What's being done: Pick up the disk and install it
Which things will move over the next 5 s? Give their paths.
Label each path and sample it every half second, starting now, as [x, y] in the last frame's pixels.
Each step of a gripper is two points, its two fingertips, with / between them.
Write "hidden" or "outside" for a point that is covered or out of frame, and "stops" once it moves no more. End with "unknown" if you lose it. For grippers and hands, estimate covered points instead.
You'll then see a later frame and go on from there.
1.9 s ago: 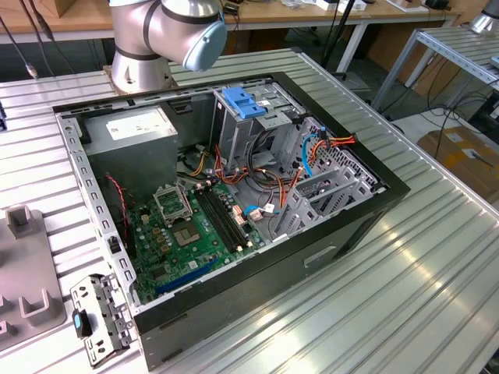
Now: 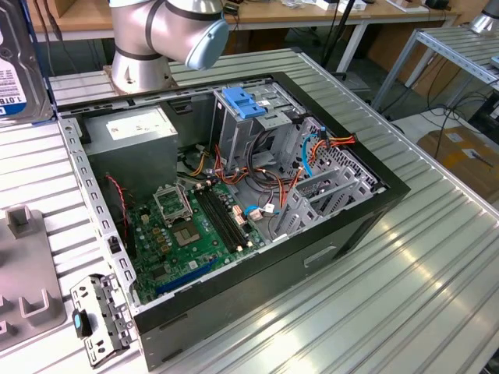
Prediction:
hard disk in blue caddy: [0, 61] [7, 60] [14, 60] [23, 59] [32, 58] [43, 57] [48, 56] [50, 56] [57, 56] [64, 55] [71, 55]
gripper: outside outside outside outside outside outside outside/[3, 39] outside/[3, 39] [7, 25]/[11, 38] [15, 24]/[20, 38] [27, 24]/[31, 37]

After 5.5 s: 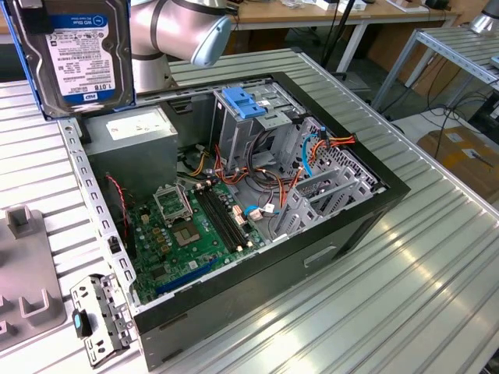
hard disk in blue caddy: [79, 53] [86, 53] [93, 52] [100, 51] [110, 50] [116, 50] [119, 50] [122, 49] [125, 49] stops
gripper: [35, 23]/[40, 36] [45, 22]/[51, 35] [53, 22]/[59, 34] [61, 21]/[67, 34] [73, 20]/[80, 33] [82, 20]/[89, 32] [89, 19]/[97, 31] [90, 19]/[97, 31] [90, 19]/[97, 31] [94, 19]/[101, 31] [94, 19]/[102, 31]

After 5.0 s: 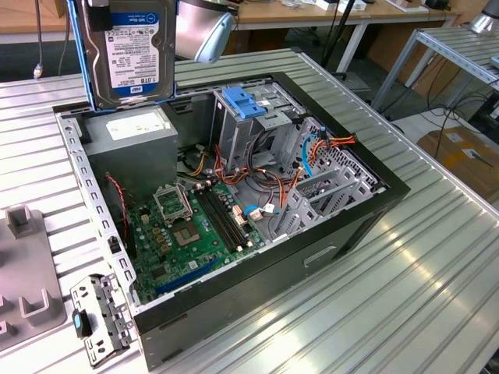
hard disk in blue caddy: [129, 49] [130, 50] [132, 50] [135, 51] [138, 52] [142, 52] [146, 53] [154, 54] [162, 54] stops
gripper: [94, 19]/[102, 31] [95, 19]/[102, 31] [96, 21]/[103, 33] [97, 23]/[105, 35] [102, 24]/[109, 36] [105, 24]/[113, 37] [111, 25]/[120, 37] [122, 26]/[130, 38] [134, 27]/[142, 38] stops

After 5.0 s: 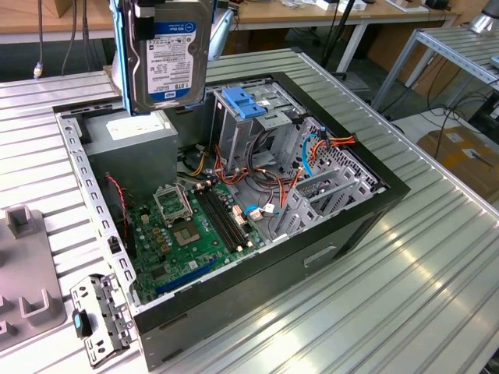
hard disk in blue caddy: [166, 55] [168, 57] [170, 59] [172, 61] [173, 63] [175, 65] [177, 67] [179, 69] [180, 71] [182, 73] [186, 77]
gripper: [136, 28]/[145, 39] [136, 28]/[145, 40] [138, 31]/[147, 43] [141, 34]/[150, 46] [143, 36]/[152, 49] [144, 38]/[154, 51] [146, 40]/[155, 53] [147, 42]/[157, 55] [149, 44]/[159, 57] [151, 47]/[161, 60] [153, 50]/[163, 63]

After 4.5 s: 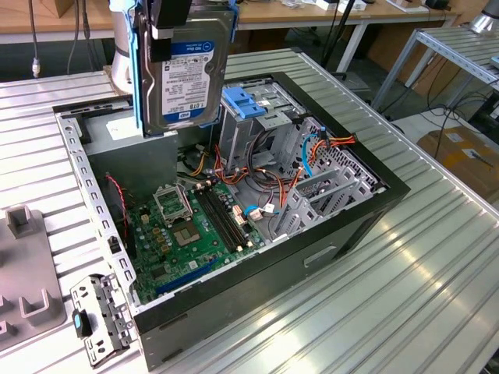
hard disk in blue caddy: [182, 73] [186, 77] [189, 81] [193, 84] [195, 87] [197, 89] [198, 91] [199, 93] [202, 96] [206, 102] [210, 108]
gripper: [151, 47]/[161, 60] [153, 50]/[163, 63] [156, 54]/[167, 68] [160, 59]/[170, 73] [167, 68]/[178, 83] [167, 68]/[178, 83] [167, 68]/[178, 83] [167, 68]/[179, 83] [170, 72]/[182, 87] [173, 76]/[185, 92] [178, 83]/[191, 99]

